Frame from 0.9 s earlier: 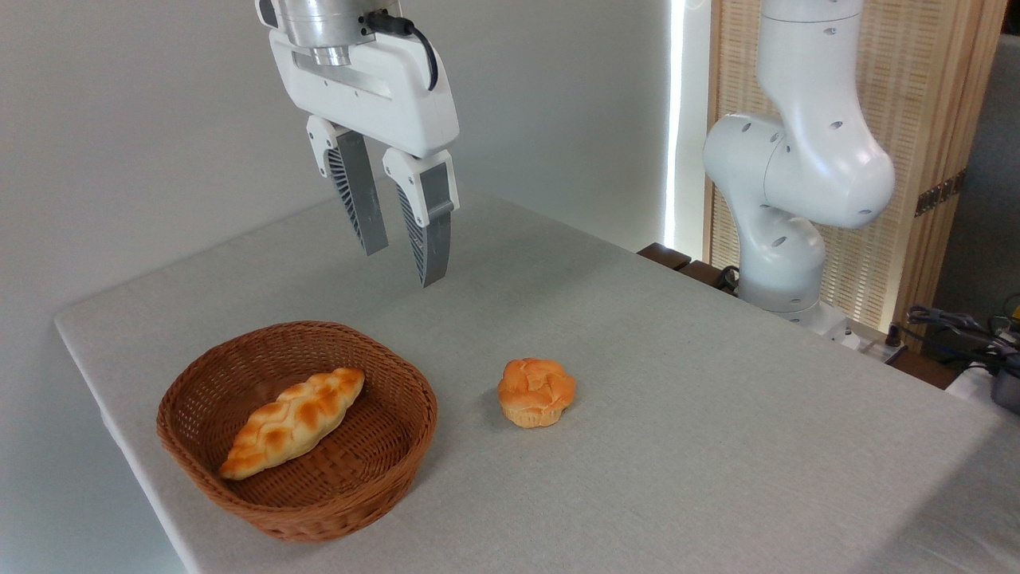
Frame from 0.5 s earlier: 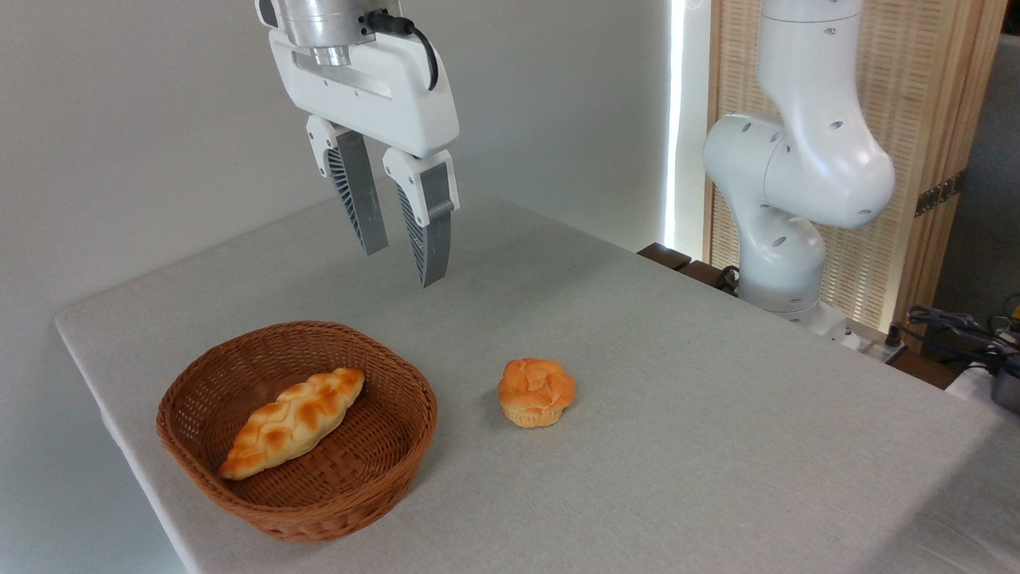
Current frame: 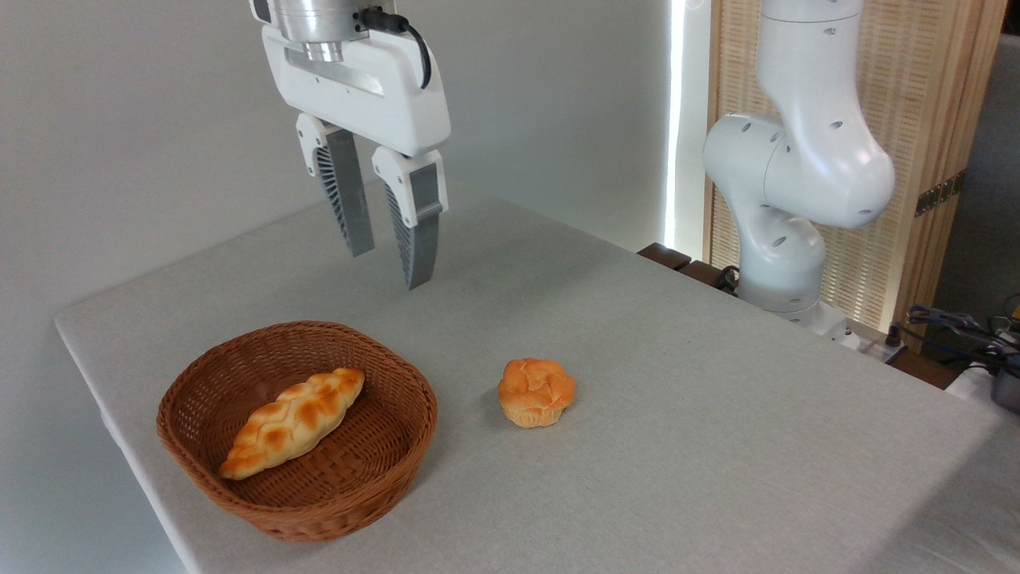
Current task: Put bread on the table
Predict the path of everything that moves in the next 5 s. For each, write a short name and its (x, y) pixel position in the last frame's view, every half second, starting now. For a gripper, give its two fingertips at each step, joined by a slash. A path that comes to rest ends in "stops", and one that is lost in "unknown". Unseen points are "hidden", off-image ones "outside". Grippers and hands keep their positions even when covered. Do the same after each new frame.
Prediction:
braided bread loaf: (292, 423) (292, 423) (292, 423) (292, 424) (292, 424) (292, 425) (292, 426) (291, 425) (289, 412) (310, 354) (425, 299)
robot gripper: (362, 252)/(419, 285) (271, 279)/(311, 324) (278, 312)/(316, 356) (286, 345)/(320, 387) (293, 378)/(325, 419) (299, 383)/(327, 419) (304, 389)/(328, 418) (306, 393)/(325, 415) (305, 383)/(316, 396) (326, 322)/(338, 334) (434, 273)/(444, 282)

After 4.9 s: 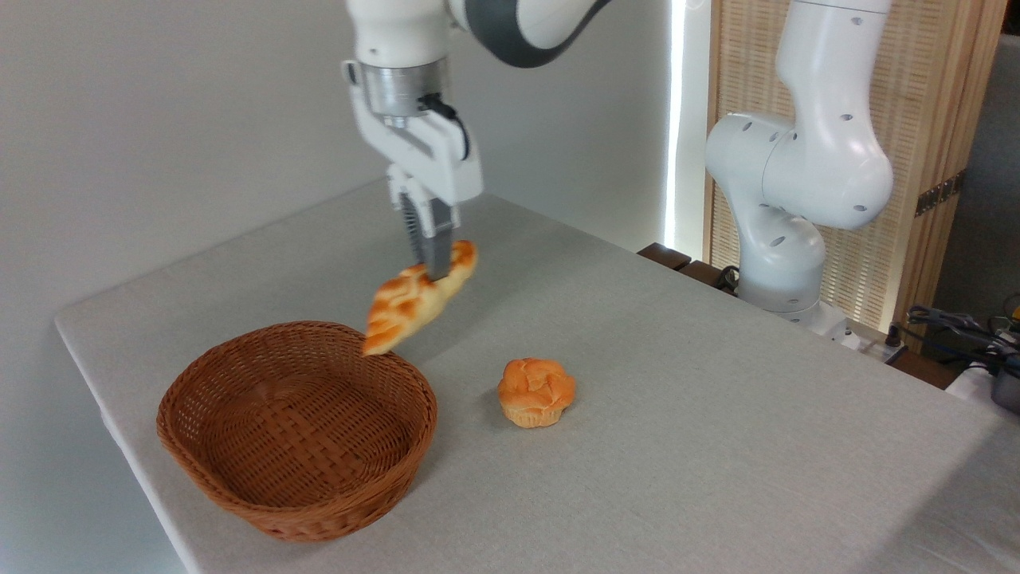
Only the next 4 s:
braided bread loaf: (418, 297) (456, 310) (466, 319) stops
robot gripper: (426, 269)/(437, 279) (465, 288)/(475, 296) (464, 283)/(482, 306) (408, 241)/(436, 278) (374, 223)/(410, 262) (369, 229)/(412, 267) (363, 236)/(413, 273) (368, 242)/(418, 277) (373, 247)/(422, 282)

